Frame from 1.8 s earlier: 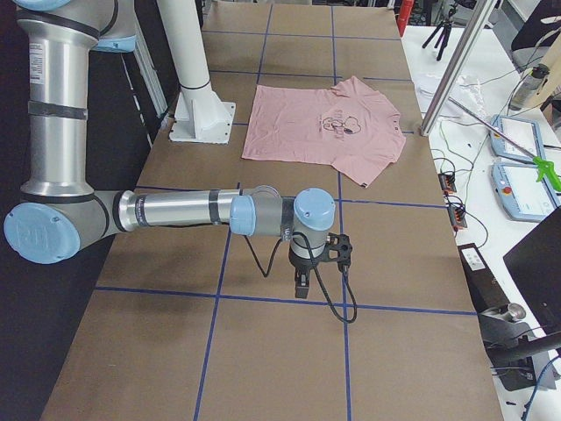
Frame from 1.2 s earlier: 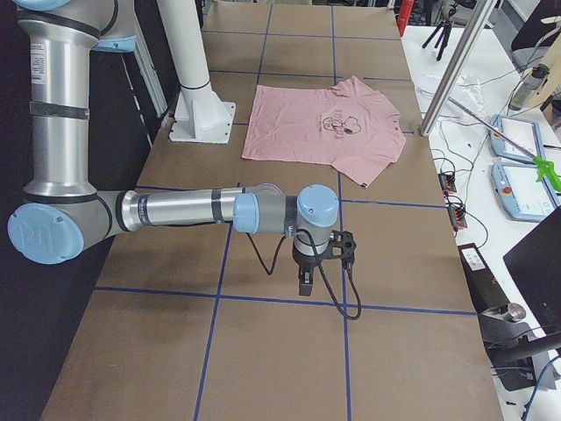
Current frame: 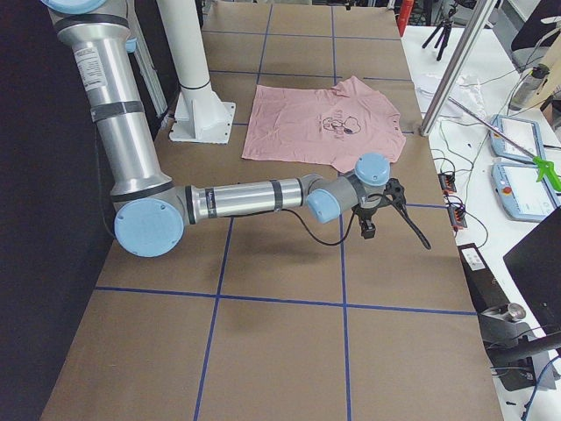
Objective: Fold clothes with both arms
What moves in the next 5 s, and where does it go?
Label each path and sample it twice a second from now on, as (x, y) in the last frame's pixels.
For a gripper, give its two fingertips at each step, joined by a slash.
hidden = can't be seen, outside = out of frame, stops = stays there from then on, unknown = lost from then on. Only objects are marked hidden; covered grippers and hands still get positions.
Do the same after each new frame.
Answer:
robot's left gripper: (355, 4)/(348, 13) (354, 22)/(348, 29) stops
robot's right gripper: (357, 207)/(364, 231) (363, 177)/(365, 197) (361, 170)/(362, 188) (362, 174)/(364, 191) (362, 178)/(364, 190) (364, 183)/(364, 183) (364, 183)/(364, 183) (363, 179)/(366, 192) stops

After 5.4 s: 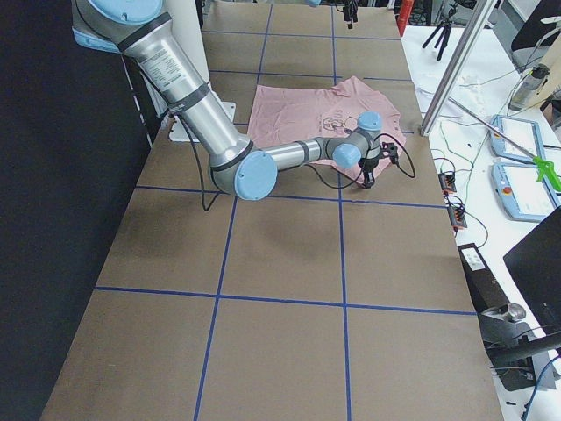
robot's left gripper: (354, 24)/(350, 31) (355, 24)/(350, 31) (355, 24)/(350, 30) (355, 24)/(350, 30) (355, 24)/(350, 30) (355, 28)/(352, 34) (350, 54)/(351, 62) (355, 67)/(357, 77) (354, 72)/(356, 81) stops
robot's right gripper: (366, 184)/(367, 186) (368, 178)/(368, 179) (370, 150)/(370, 151) (366, 128)/(366, 128) (366, 124)/(367, 126) (359, 115)/(361, 127) (340, 113)/(339, 127) (331, 117)/(330, 132) stops

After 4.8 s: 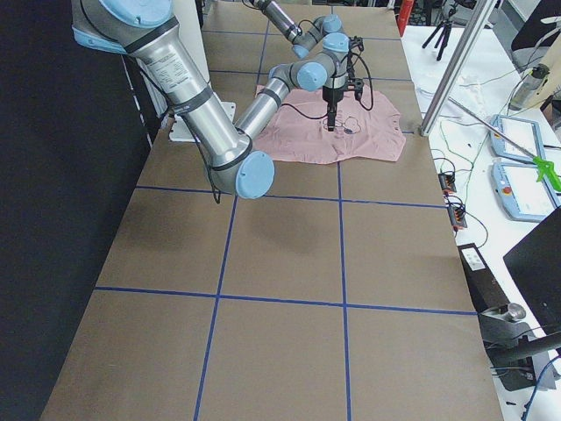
robot's left gripper: (352, 74)/(354, 83) (352, 77)/(353, 83) (353, 80)/(353, 80) (354, 84)/(354, 84) (363, 103)/(363, 103) (360, 103)/(364, 107) (344, 89)/(348, 95) (317, 74)/(318, 80) (308, 65)/(308, 71) stops
robot's right gripper: (331, 115)/(330, 131) (331, 115)/(330, 131) (331, 116)/(330, 131) (331, 116)/(330, 131) (331, 117)/(330, 133) (332, 119)/(331, 135) (324, 120)/(323, 136) (293, 126)/(289, 142) (257, 130)/(251, 145) (249, 145)/(243, 160) (246, 147)/(241, 162)

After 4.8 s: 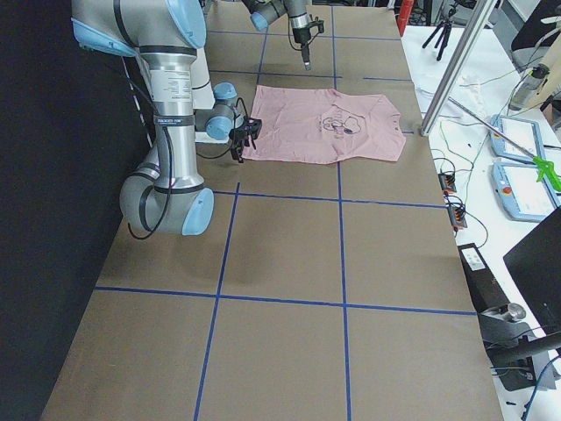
robot's left gripper: (308, 65)/(308, 71) (308, 66)/(308, 72) (308, 66)/(308, 72) (308, 66)/(308, 72) (308, 66)/(308, 72) (308, 66)/(308, 72) (308, 66)/(308, 72) (298, 72)/(301, 78) (276, 79)/(281, 87) (259, 85)/(266, 93) (257, 83)/(263, 93)
robot's right gripper: (247, 147)/(241, 162) (246, 146)/(240, 161) (249, 146)/(244, 161) (250, 149)/(244, 163) (248, 153)/(244, 162) (247, 155)/(246, 159) (247, 155)/(247, 156) (249, 150)/(249, 151) (251, 149)/(251, 150) stops

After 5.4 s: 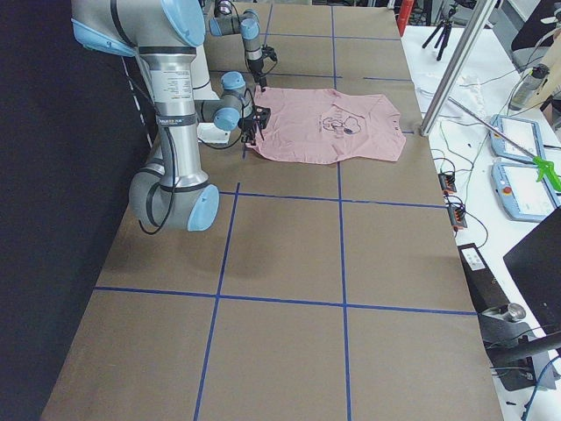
pink printed T-shirt: (323, 125) (323, 125) (323, 124) (322, 123) (321, 122) (314, 122) (306, 123) (313, 124) (321, 125) (326, 125) (329, 125)
robot's left gripper: (257, 84)/(263, 93) (257, 86)/(261, 92) (258, 89)/(258, 89) (256, 83)/(256, 83) (252, 78)/(252, 78) (236, 65)/(236, 65) (239, 64)/(239, 65) (275, 66)/(275, 66) (312, 69)/(312, 70) (335, 79)/(335, 80) (340, 81)/(340, 82)
robot's right gripper: (254, 145)/(254, 145) (255, 145)/(255, 145) (255, 145)/(255, 145) (255, 142)/(255, 142) (242, 137)/(242, 138) (220, 134)/(220, 134) (238, 127)/(238, 128) (289, 132)/(289, 132) (322, 138)/(322, 139) (346, 150)/(346, 150) (358, 151)/(358, 152)

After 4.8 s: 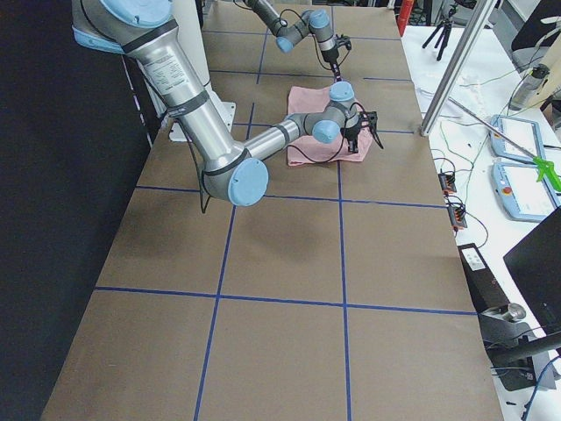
robot's left gripper: (338, 82)/(338, 82) (342, 81)/(342, 81) (343, 82)/(343, 82) (343, 82)/(343, 82) (342, 78)/(344, 84) (341, 72)/(344, 80) stops
robot's right gripper: (355, 152)/(355, 152) (364, 151)/(363, 151) (365, 149)/(365, 150) (360, 151)/(360, 152) (357, 146)/(356, 157) (340, 135)/(339, 152) (311, 145)/(306, 160) (303, 151)/(298, 166) (301, 153)/(296, 167) stops

